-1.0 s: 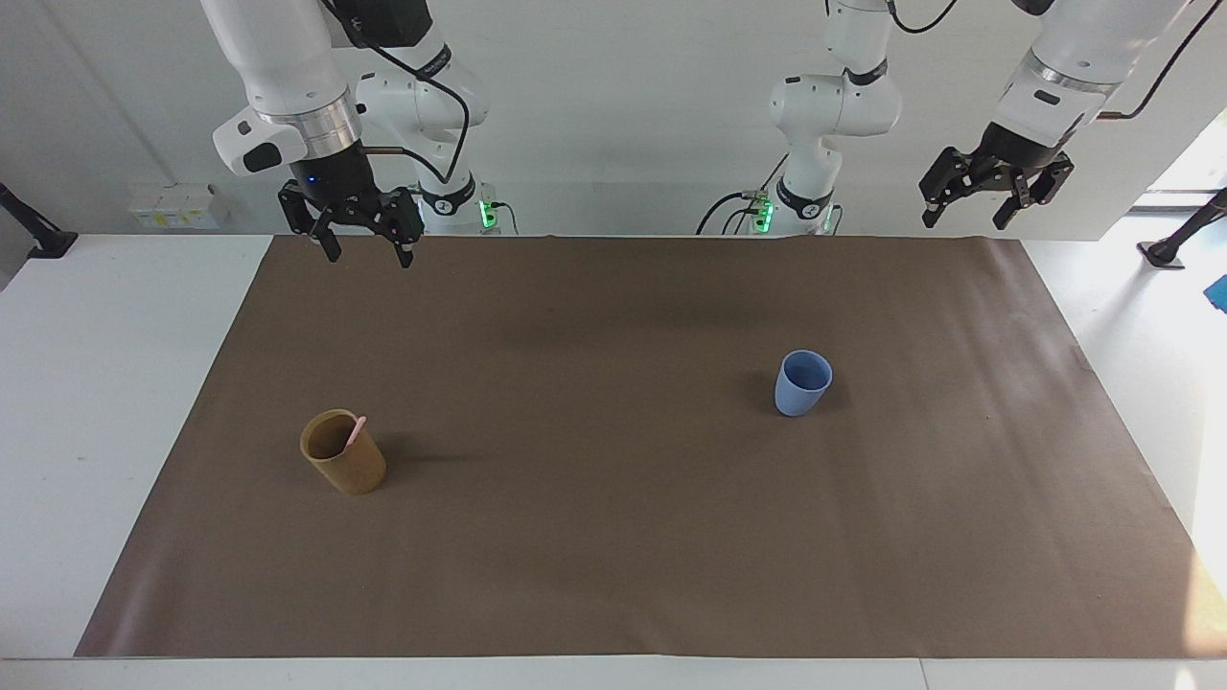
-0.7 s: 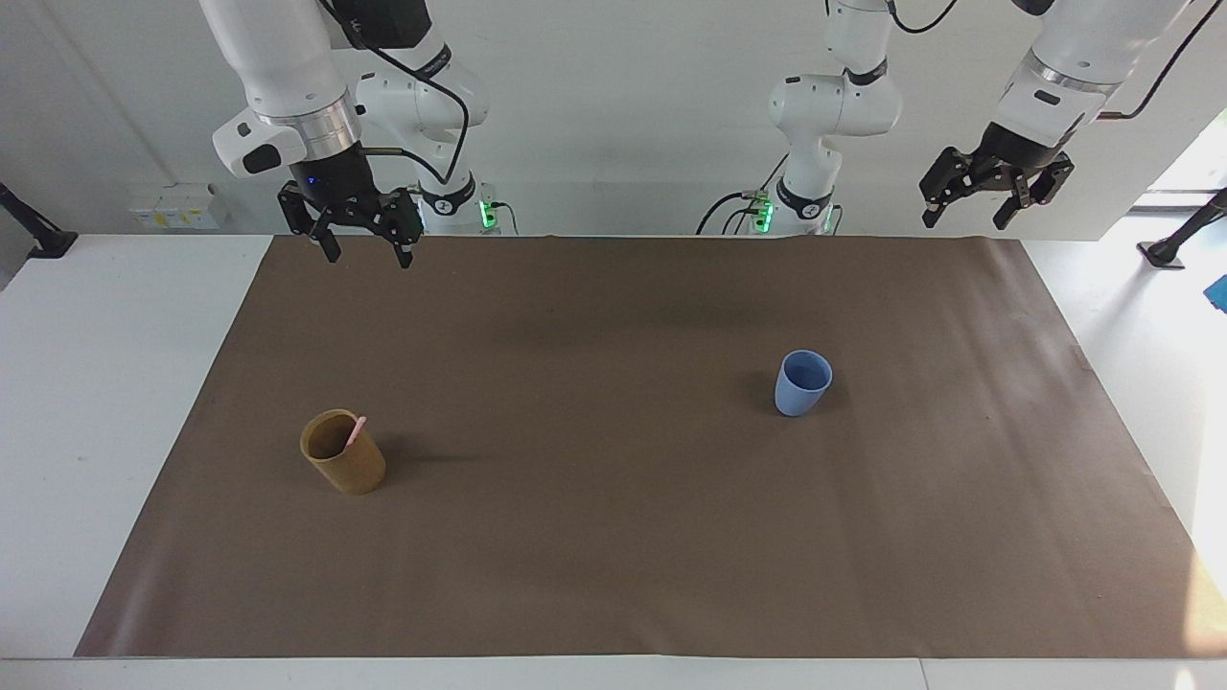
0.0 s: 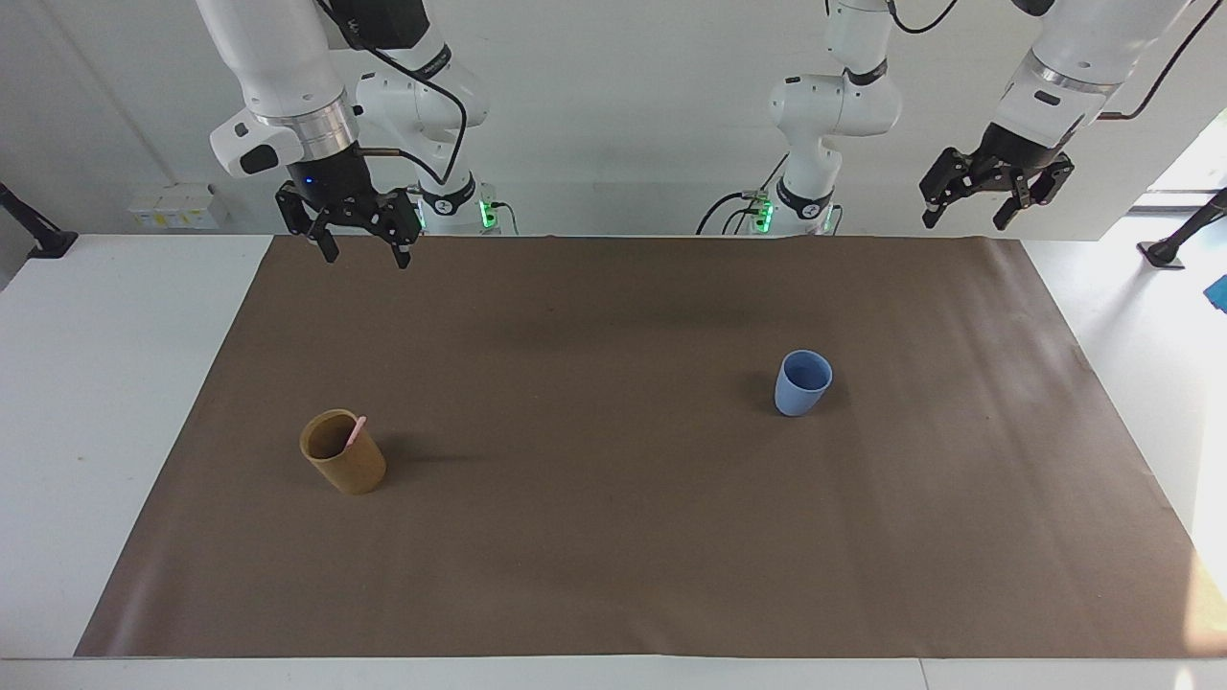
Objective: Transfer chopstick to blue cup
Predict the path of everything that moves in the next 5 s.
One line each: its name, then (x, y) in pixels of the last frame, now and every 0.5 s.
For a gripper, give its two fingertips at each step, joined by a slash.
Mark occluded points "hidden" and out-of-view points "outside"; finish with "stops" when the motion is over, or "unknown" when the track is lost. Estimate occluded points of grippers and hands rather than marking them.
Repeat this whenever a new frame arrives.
blue cup: (803, 383) (803, 383) (803, 383) (803, 383) (802, 386) (807, 373) (735, 350) (653, 358) (624, 370) (612, 376) (612, 376)
robot's left gripper: (933, 222)/(999, 223) (911, 273)/(973, 271) (844, 344)/(897, 336) (809, 385)/(857, 374) (814, 390)/(829, 387) (830, 376)/(832, 376) (760, 346)/(762, 346) (663, 356)/(666, 356) (642, 371)/(645, 371) (630, 378)/(633, 378) (620, 378)/(664, 373)
robot's right gripper: (336, 258)/(403, 264) (336, 257)/(403, 263) (336, 258)/(402, 264) (334, 259)/(400, 265) (334, 259)/(400, 266) (334, 259)/(400, 266) (324, 266)/(392, 274) (284, 334)/(356, 344) (311, 404)/(362, 408) (335, 417)/(369, 419) (350, 434)/(361, 435)

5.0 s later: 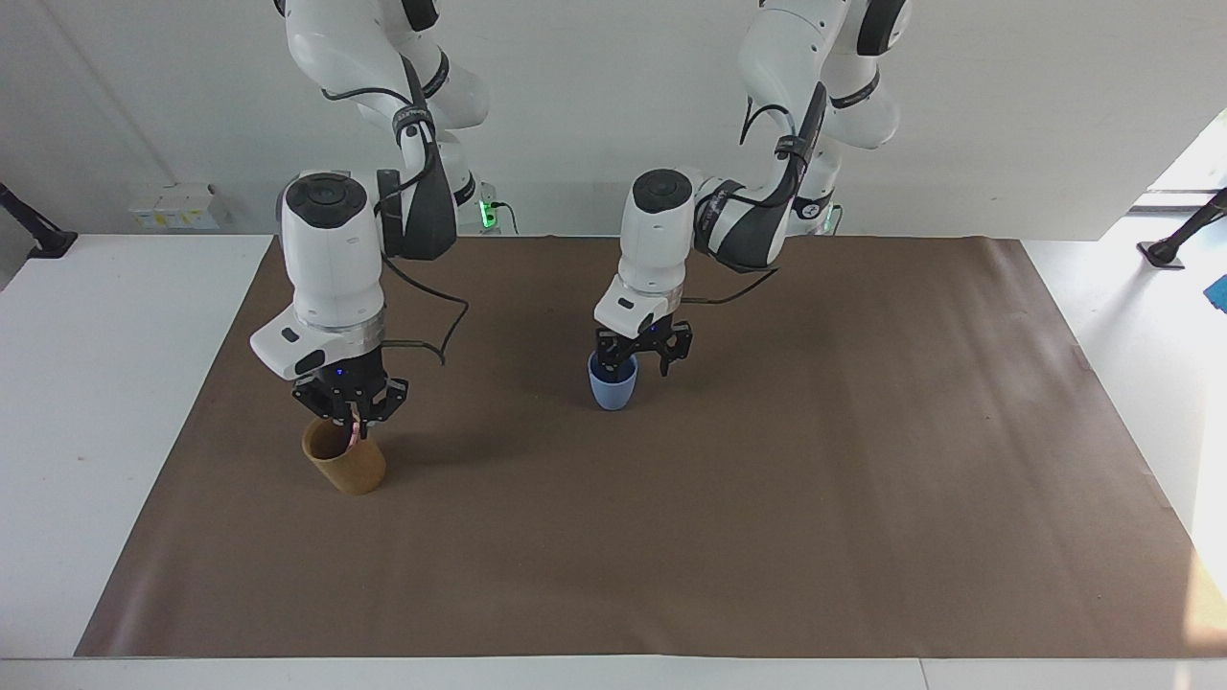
wooden cup: (343, 454) (368, 434) (359, 424) stops
pink chopstick: (351, 445) (360, 437) (333, 371) (451, 357) (581, 340) (611, 336) (615, 349) (617, 373) stops
robot's left gripper: (618, 379)/(661, 374) (709, 348)/(767, 342) (827, 302)/(889, 298) (930, 275)/(994, 275) (954, 247)/(1022, 248) (943, 228)/(1009, 231) stops
robot's right gripper: (349, 434)/(364, 434) (339, 429)/(347, 430) (308, 361)/(316, 362) (429, 339)/(437, 339) (605, 313)/(612, 312) (613, 319)/(620, 318) (613, 335)/(619, 334) (595, 337)/(629, 330) (506, 330)/(570, 331) (353, 281)/(418, 293) (339, 246)/(403, 257)

